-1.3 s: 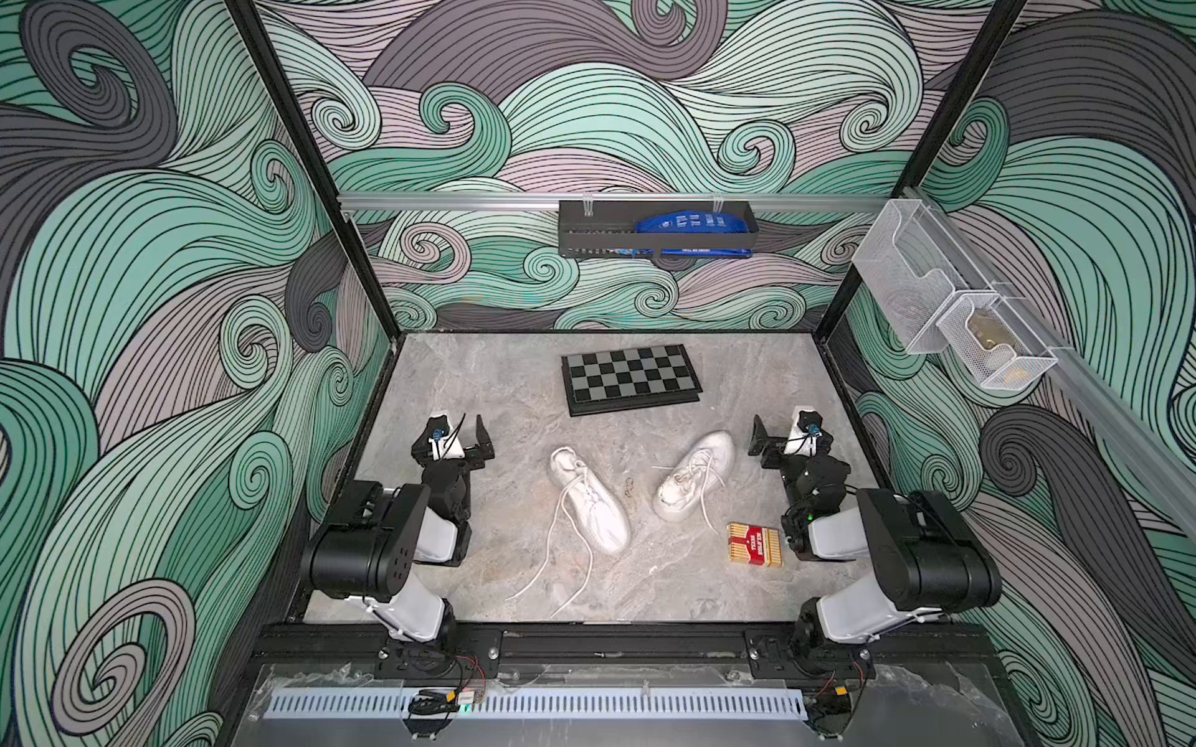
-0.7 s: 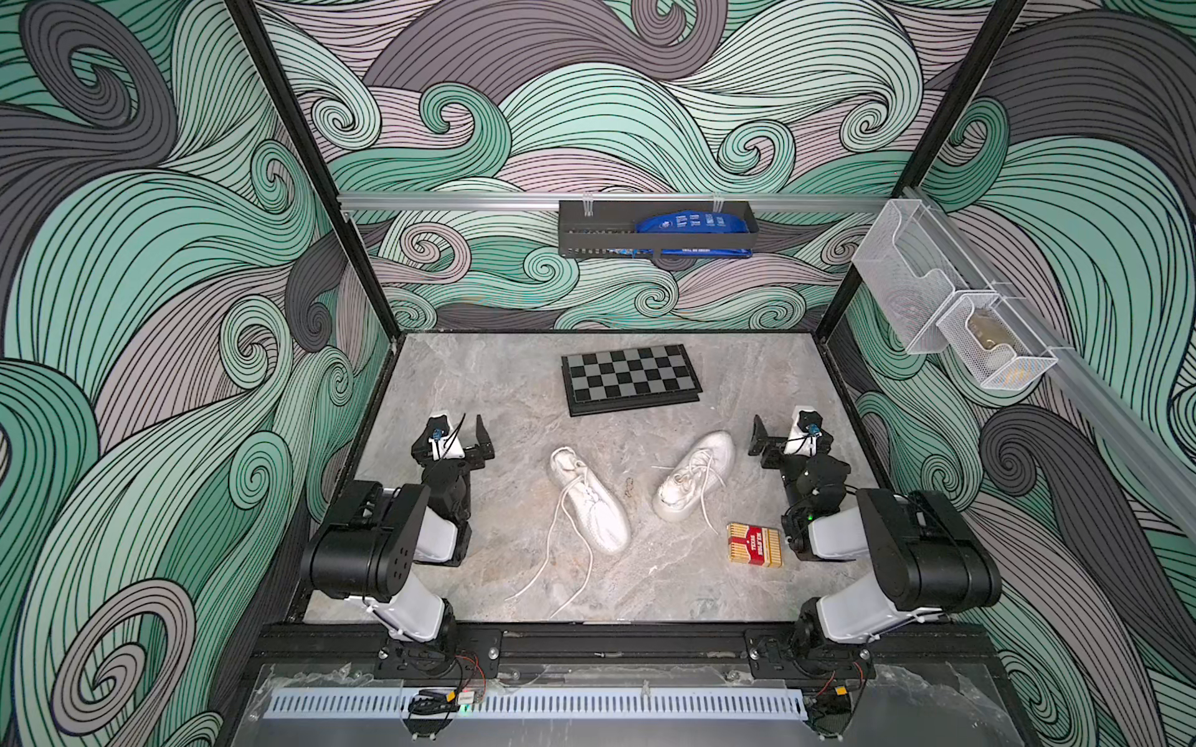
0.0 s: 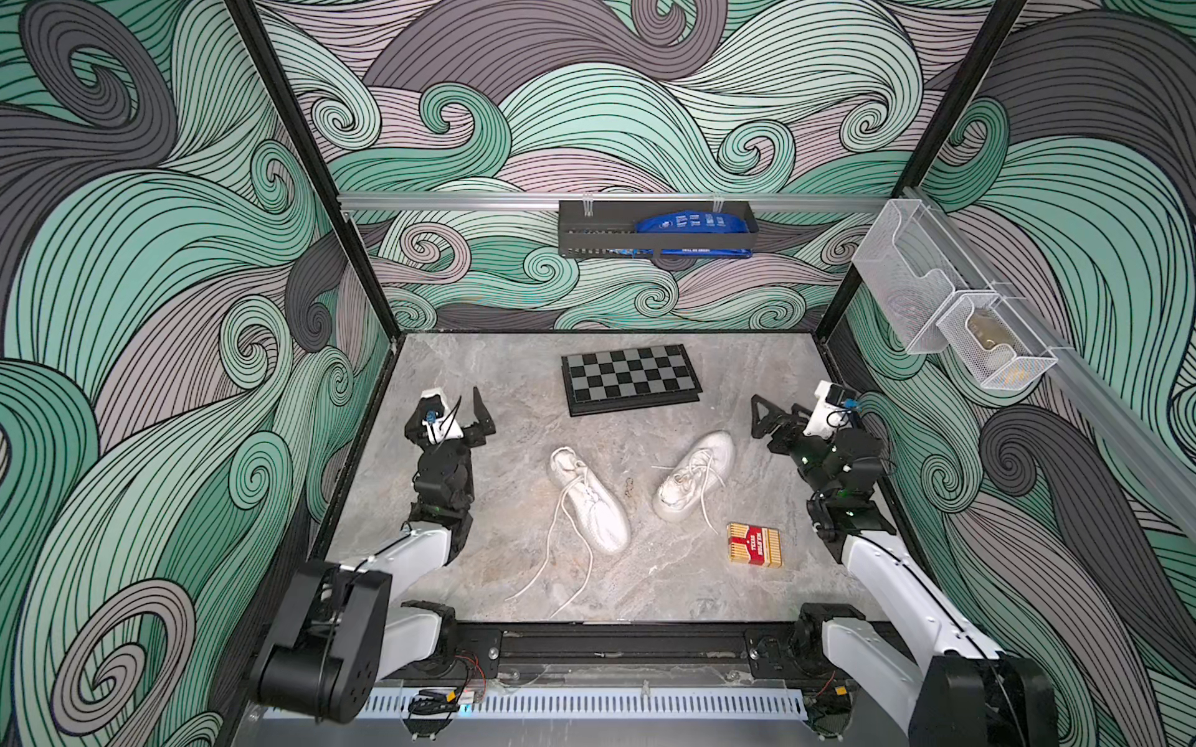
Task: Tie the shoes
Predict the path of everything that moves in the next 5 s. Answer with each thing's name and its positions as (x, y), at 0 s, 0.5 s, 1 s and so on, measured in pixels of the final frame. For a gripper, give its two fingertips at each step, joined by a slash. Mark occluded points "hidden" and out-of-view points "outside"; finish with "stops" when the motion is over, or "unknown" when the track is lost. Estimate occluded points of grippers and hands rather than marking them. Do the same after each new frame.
white sneaker with laces: (693, 474) (682, 473) (671, 472) (659, 471) (646, 472) stops
robot's left gripper: (426, 400)/(477, 389) (543, 411)/(580, 425) (576, 451)/(606, 470) (578, 456)/(608, 475) (585, 465)/(615, 485) (592, 469)/(620, 491) (603, 473)/(630, 494) stops
robot's right gripper: (752, 400)/(789, 407) (682, 471)/(707, 473) (687, 477)/(702, 480) (666, 476)/(667, 476) (647, 472)/(663, 466) (676, 429)/(706, 425) (685, 456)/(704, 455) (654, 465)/(670, 460) (667, 450)/(667, 450) (690, 489)/(690, 489) (677, 469)/(706, 476)

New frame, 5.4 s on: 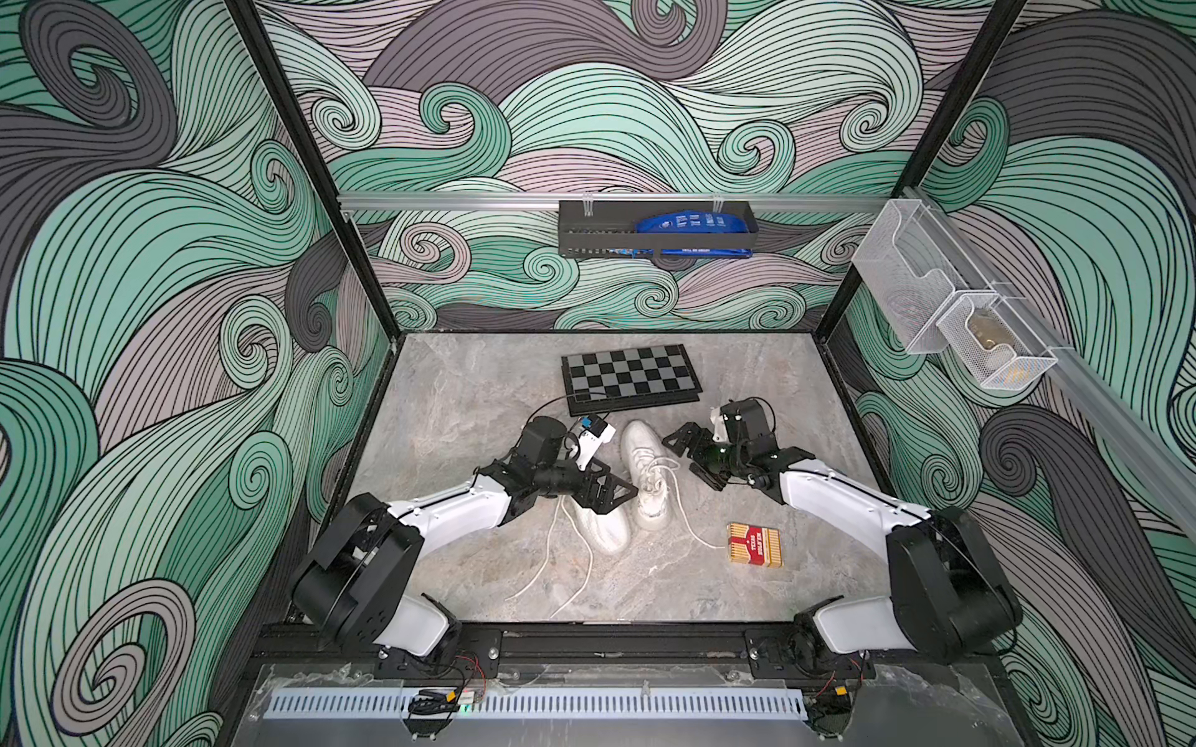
robot's left gripper: (610, 471)/(636, 492) (610, 470)/(636, 493) (610, 469)/(636, 492) (633, 455)/(652, 472) (648, 452)/(658, 461) (647, 449)/(657, 456) (651, 445)/(654, 448) (652, 442)/(653, 442) (652, 443)/(653, 443) (647, 444)/(659, 452) (662, 435)/(673, 448)
robot's right gripper: (665, 441)/(690, 464) (664, 439)/(678, 468) (663, 446)/(663, 447) (639, 438)/(639, 438) (639, 436)/(639, 436) (640, 434)/(641, 435) (643, 430)/(646, 432) (665, 436)/(678, 435) (659, 441)/(672, 436) (662, 428)/(662, 428) (670, 401)/(670, 400)

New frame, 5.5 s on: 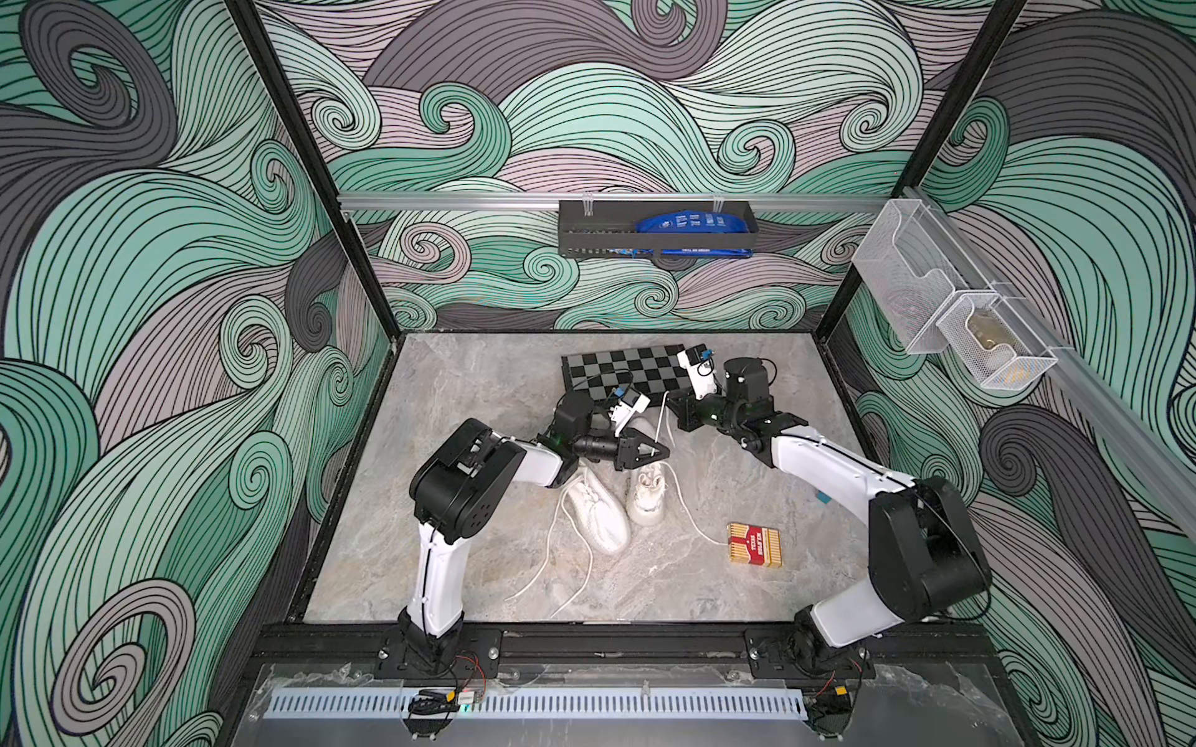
robot's right gripper: (665, 397)/(666, 397) (693, 418)/(719, 420) (675, 494)/(691, 492) (679, 513)/(688, 512) (693, 501)/(693, 501) (695, 408)/(696, 408) (690, 407)/(690, 407) (688, 405)/(688, 405) (681, 400)/(681, 400) (637, 389)/(645, 383) (661, 393)/(685, 383)

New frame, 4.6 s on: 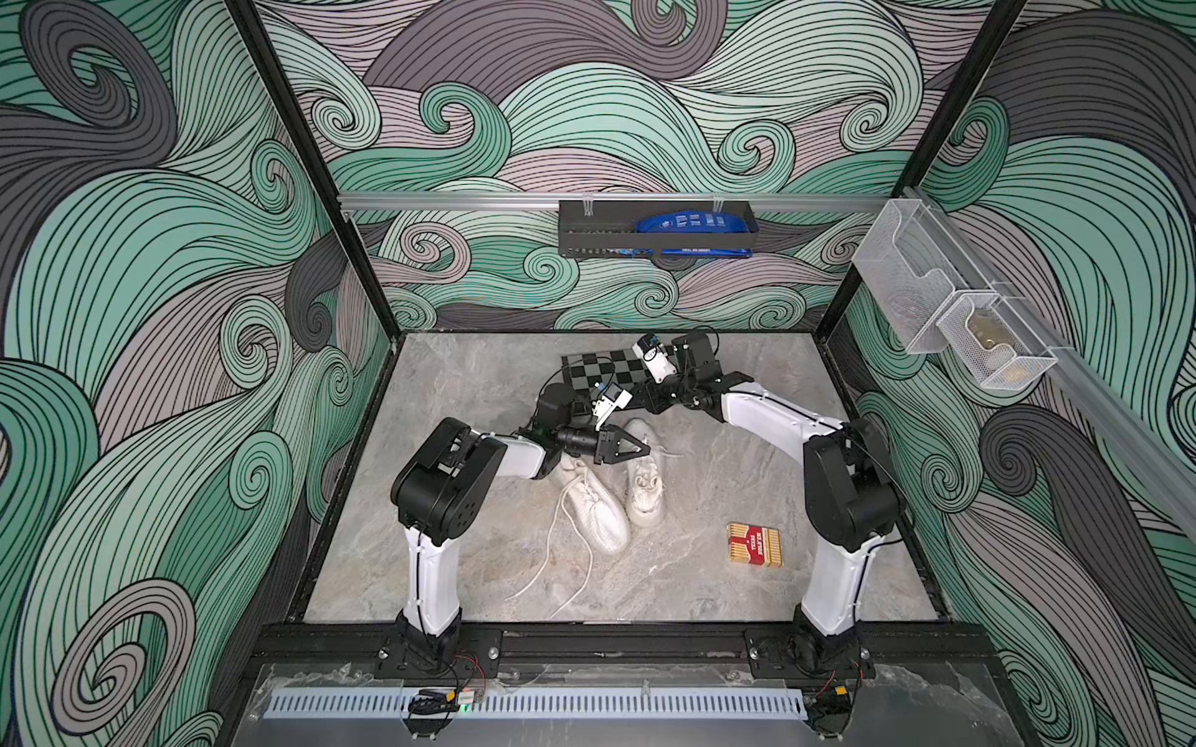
robot's left gripper: (649, 451)/(649, 452) (646, 445)/(647, 445) (647, 442)/(647, 442) (646, 441)/(646, 442) (646, 441)/(646, 441) (645, 441)/(645, 441) (639, 442)/(642, 444) (622, 441)/(624, 442) (603, 427)/(619, 436) (617, 433)/(625, 440) (627, 439)/(628, 440)
robot's right gripper: (635, 392)/(648, 384) (664, 406)/(689, 393) (648, 464)/(670, 444) (639, 456)/(657, 438) (635, 451)/(649, 439) (629, 443)/(642, 432) (635, 441)/(635, 440) (633, 447)/(633, 447) (633, 447)/(633, 446) (636, 448)/(637, 448) (635, 443)/(640, 438)

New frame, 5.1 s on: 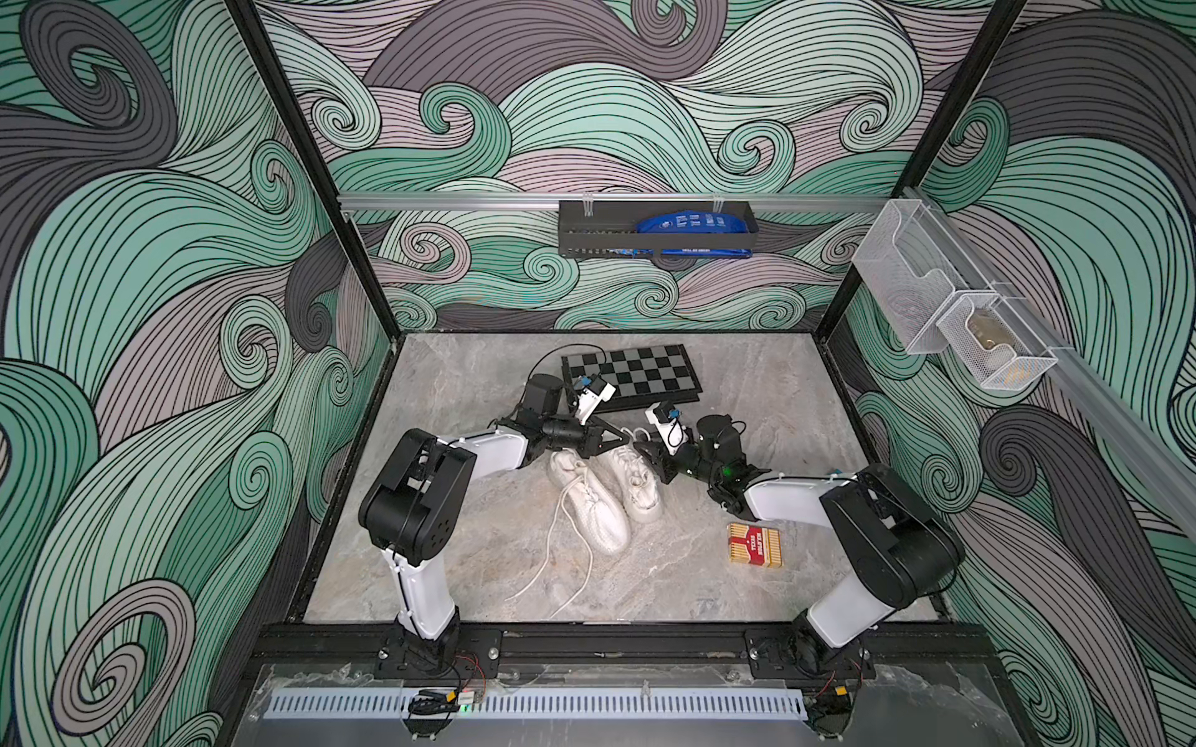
robot's left gripper: (627, 439)/(628, 440) (628, 440)/(628, 441) (623, 433)/(624, 434) (598, 424)/(615, 436) (629, 437)/(635, 443) (624, 440)/(633, 449) (625, 434)/(635, 443) (629, 434)/(635, 440) (630, 441)/(631, 442) (602, 467)/(603, 468) (598, 473)/(599, 473)

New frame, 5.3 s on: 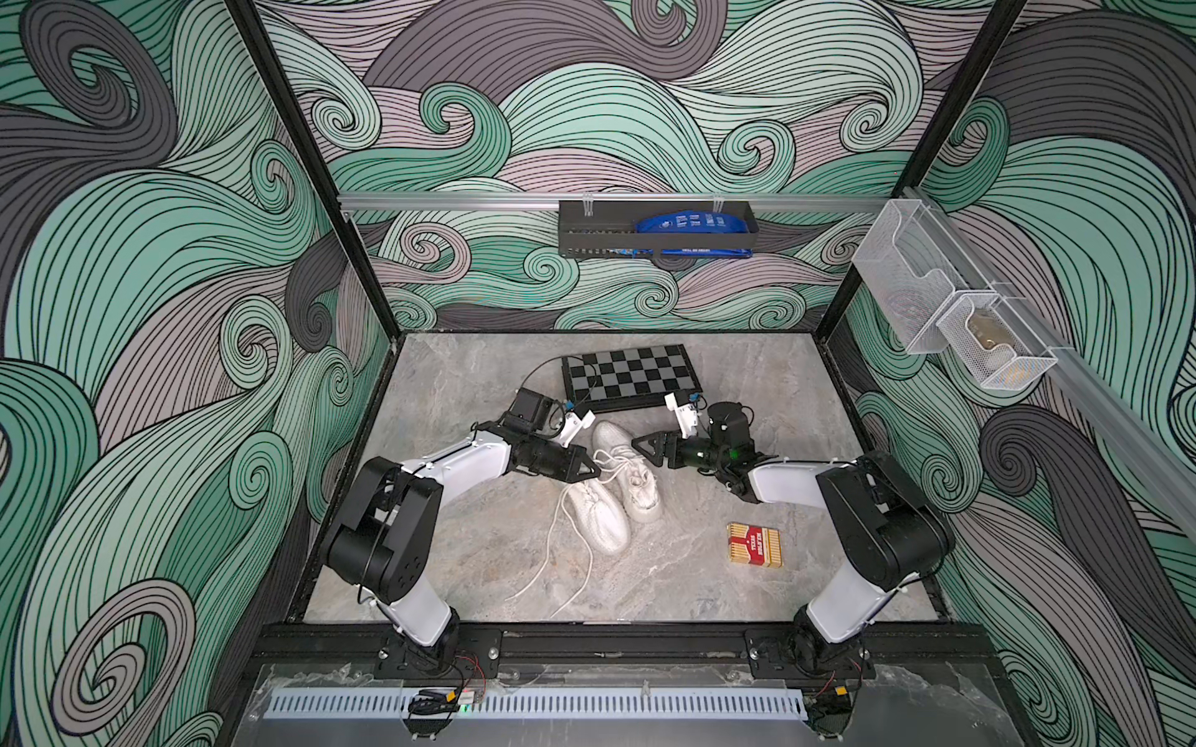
white sneaker with laces: (628, 471) (628, 471) (628, 471) (628, 471) (628, 471) (639, 467) (647, 460) (649, 458) (650, 459) stops
robot's left gripper: (598, 473)/(599, 473) (598, 473)/(599, 473) (602, 471)/(603, 471) (596, 472)/(597, 472) (575, 473)/(576, 473) (587, 456)/(589, 456) (601, 467)/(602, 467) (622, 481)/(623, 482) (622, 464)/(624, 464) (631, 443)/(633, 443) (604, 472)/(606, 473)
robot's right gripper: (635, 442)/(650, 440) (640, 454)/(649, 455) (648, 450)/(649, 450) (682, 437)/(682, 437) (754, 428)/(754, 428) (809, 428)/(810, 428) (787, 427)/(787, 427) (707, 438)/(707, 438) (697, 455)/(697, 455) (667, 499)/(667, 499) (731, 444)/(732, 444)

